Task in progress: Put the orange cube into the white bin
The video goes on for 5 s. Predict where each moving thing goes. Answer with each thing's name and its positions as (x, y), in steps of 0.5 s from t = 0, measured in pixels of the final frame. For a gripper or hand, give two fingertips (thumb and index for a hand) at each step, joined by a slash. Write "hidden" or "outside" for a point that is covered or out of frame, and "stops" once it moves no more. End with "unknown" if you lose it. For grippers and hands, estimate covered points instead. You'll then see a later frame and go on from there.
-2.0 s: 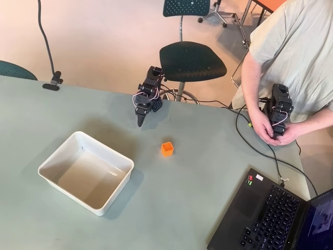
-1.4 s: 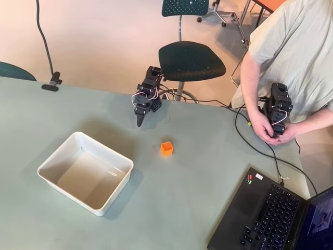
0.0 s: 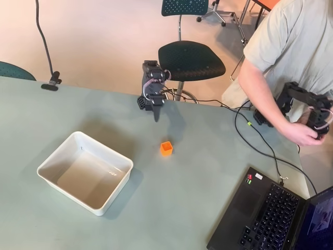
orange cube: (166, 148) (166, 149) (165, 149) (165, 149) (165, 149) (163, 146) (163, 146) (165, 147) (146, 144) (107, 142) (91, 160)
black robot gripper: (157, 122)/(157, 119) (161, 134)/(160, 129) (165, 145)/(163, 139) (170, 157)/(165, 148) (171, 159)/(166, 148) (166, 153)/(165, 148) (166, 152)/(165, 148) (168, 154)/(166, 150) (146, 150)/(147, 146) (105, 143)/(109, 141) (89, 155)/(96, 153)
hand on the left: (317, 135)/(323, 143) (315, 145)/(322, 151) (314, 155)/(321, 160) (313, 165)/(320, 169) (313, 165)/(321, 168) (311, 163)/(317, 166) (312, 163)/(317, 166) (320, 158)/(323, 164) (316, 149)/(322, 159) (287, 149)/(302, 160) (274, 159)/(291, 170)
hand on the right: (310, 115)/(316, 130) (305, 126)/(307, 134) (300, 137)/(297, 138) (295, 149)/(287, 142) (296, 149)/(288, 142) (297, 148)/(288, 143) (298, 148)/(289, 143) (309, 140)/(302, 141) (314, 137)/(308, 143) (296, 154)/(286, 156) (284, 165)/(275, 165)

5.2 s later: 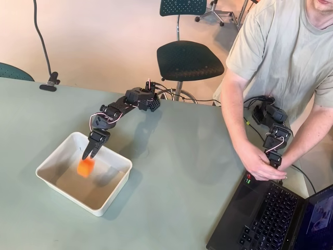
orange cube: (85, 167) (81, 182) stops
black robot gripper: (83, 160)/(91, 158) (93, 131)/(102, 132) (104, 101)/(114, 106) (113, 106)/(122, 108) (122, 118)/(129, 117) (131, 131)/(137, 126) (136, 128)/(137, 126) stops
hand on the left: (270, 163)/(286, 174) (296, 125)/(301, 134) (295, 111)/(302, 121) (287, 116)/(296, 126) (279, 125)/(290, 134) (272, 134)/(284, 141) (270, 133)/(282, 140) (268, 133)/(278, 140) (254, 107)/(255, 117) (242, 97)/(241, 104) (230, 86)/(227, 92)
hand on the right: (279, 170)/(271, 169) (295, 132)/(287, 134) (295, 119)/(287, 121) (290, 123)/(283, 125) (285, 130)/(278, 131) (279, 136)/(274, 137) (278, 136)/(273, 137) (275, 137)/(271, 136) (293, 135)/(292, 140) (278, 121)/(276, 127) (263, 106)/(261, 113)

